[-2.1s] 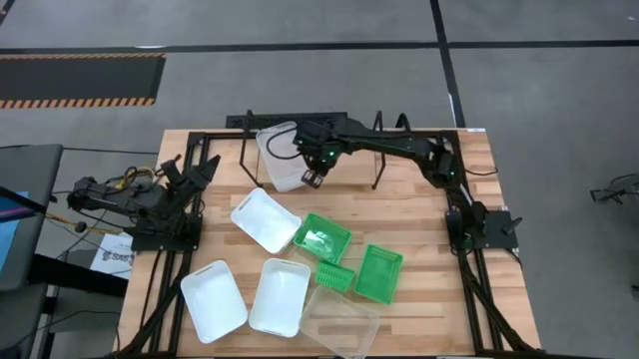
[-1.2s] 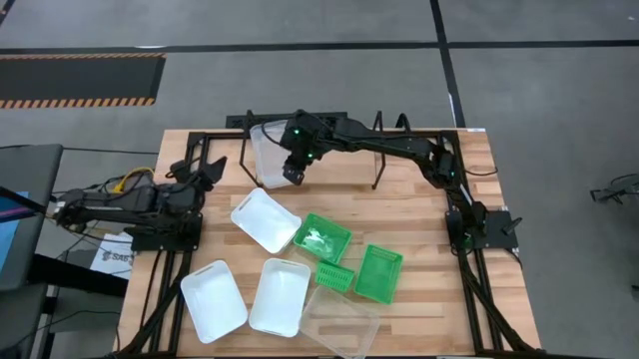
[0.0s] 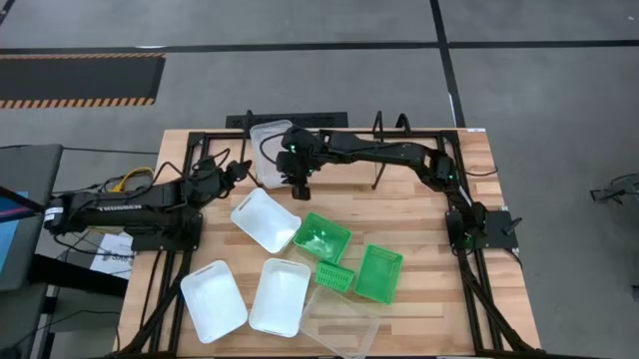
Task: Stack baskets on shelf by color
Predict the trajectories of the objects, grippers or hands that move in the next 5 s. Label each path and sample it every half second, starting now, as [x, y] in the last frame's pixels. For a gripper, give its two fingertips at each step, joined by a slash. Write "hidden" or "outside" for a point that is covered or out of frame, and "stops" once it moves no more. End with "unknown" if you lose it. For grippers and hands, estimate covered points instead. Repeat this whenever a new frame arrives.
robot's right gripper: [282, 185]/[281, 178] [275, 180]/[275, 173] [278, 164]/[279, 157] [284, 142]/[286, 136] [288, 140]/[290, 134] [293, 151]/[294, 145] [293, 161]/[295, 156] [298, 169]/[301, 163] [297, 170]/[300, 164] [295, 153]/[294, 146] [289, 151]/[286, 134]

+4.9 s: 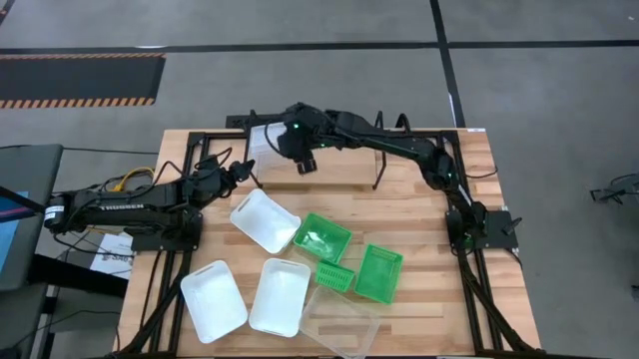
clear plastic container: [281, 147] [288, 151] [295, 156] [302, 161] [302, 159] [302, 158] [297, 155] [289, 150] [281, 146] stops
robot's right gripper: [288, 152]/[284, 135] [292, 146]/[289, 129] [290, 135]/[289, 130] [292, 139]/[292, 139] [295, 142]/[293, 135] [312, 139]/[314, 123] [337, 175]/[337, 175] [332, 158]/[332, 157] [313, 127]/[313, 127] [280, 146]/[280, 145] [287, 160]/[287, 159]

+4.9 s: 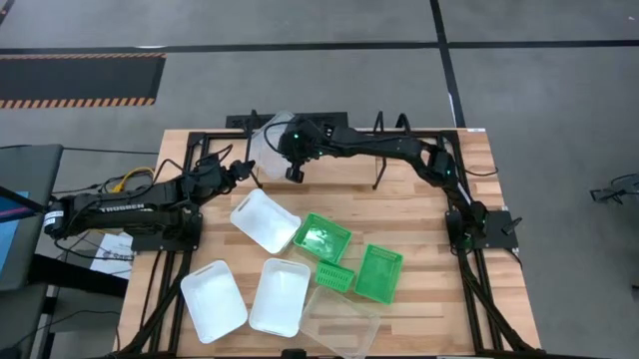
robot's left gripper: [246, 166]/[254, 161] [243, 163]/[252, 160] [217, 143]/[221, 141] [231, 133]/[231, 133] [249, 136]/[249, 136] [257, 143]/[257, 143] [259, 150]/[259, 150] [260, 156]/[260, 156] [253, 154]/[253, 154] stops
robot's right gripper: [283, 157]/[283, 157] [291, 159]/[291, 159] [292, 160]/[292, 159] [293, 161]/[293, 161] [293, 164]/[293, 163] [318, 129]/[318, 129] [318, 129]/[318, 129] [305, 119]/[305, 119] [318, 130]/[318, 130] [306, 133]/[306, 133] [302, 125]/[303, 125]

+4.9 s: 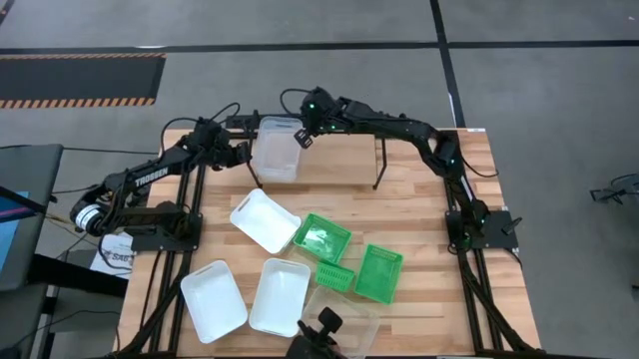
clear plastic container: [339, 322] [339, 322] [339, 322] [339, 322] [339, 322] [339, 322] [339, 322] [339, 321] [325, 264] [308, 194] [290, 123]
small green mesh basket: [334, 276] [334, 276] [334, 276] [334, 276] [334, 276] [334, 276] [334, 275] [336, 262] [337, 258] stops
robot's left gripper: [253, 156]/[253, 156] [255, 159]/[255, 159] [248, 153]/[248, 153] [229, 161]/[229, 161] [215, 171]/[216, 171] [212, 171]/[218, 171] [211, 172]/[217, 171] [210, 171]/[217, 171] [209, 170]/[216, 170] [209, 168]/[216, 167] [205, 165]/[213, 163]
robot's right gripper: [306, 126]/[306, 126] [299, 122]/[299, 122] [301, 117]/[301, 117] [316, 170]/[318, 166] [336, 249]/[339, 237] [354, 295]/[360, 279] [344, 322]/[349, 307] [346, 308]/[351, 295] [355, 307]/[355, 306] [336, 182]/[336, 182] [304, 119]/[304, 119]

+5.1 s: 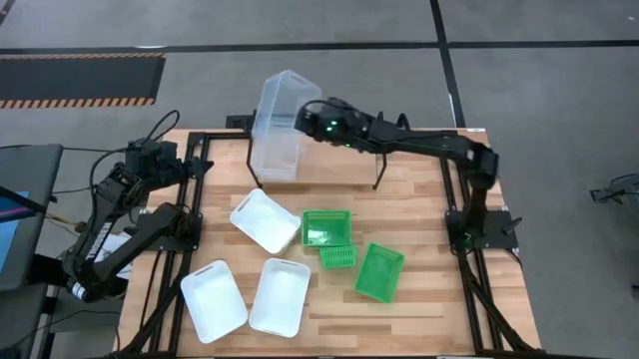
clear plastic container: [287, 109] [284, 118] [282, 128] [281, 127] [279, 129] [275, 132] [270, 134] stops
robot's right gripper: [298, 123]/[298, 123] [290, 131]/[290, 131] [298, 139]/[298, 139] [298, 137]/[298, 137] [296, 136]/[299, 136] [295, 134]/[299, 135] [288, 128]/[294, 130] [281, 137]/[287, 139] stops

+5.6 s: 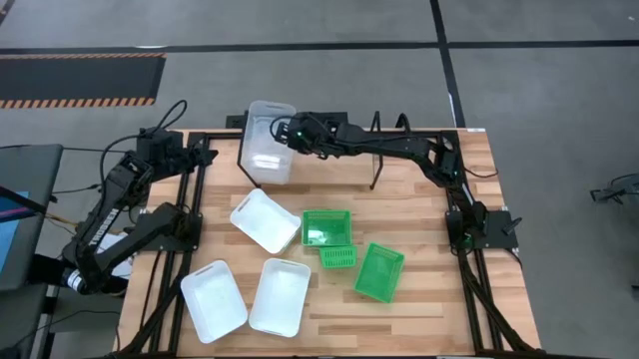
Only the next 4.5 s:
green plastic basket: [326, 228] [326, 228] [326, 228] [326, 228] [326, 228] [326, 228] [326, 218] [324, 197] stops
small green mesh basket: [338, 256] [338, 256] [338, 256] [338, 256] [338, 256] [338, 256] [337, 253] [333, 233] [323, 160] [318, 136]
robot's right gripper: [288, 138]/[292, 140] [285, 143]/[290, 145] [280, 137]/[294, 141] [317, 180]/[328, 170] [345, 252]/[343, 235] [341, 255]/[340, 239] [343, 256]/[343, 253] [336, 224]/[335, 223] [320, 155]/[321, 154] [312, 163]/[312, 163]

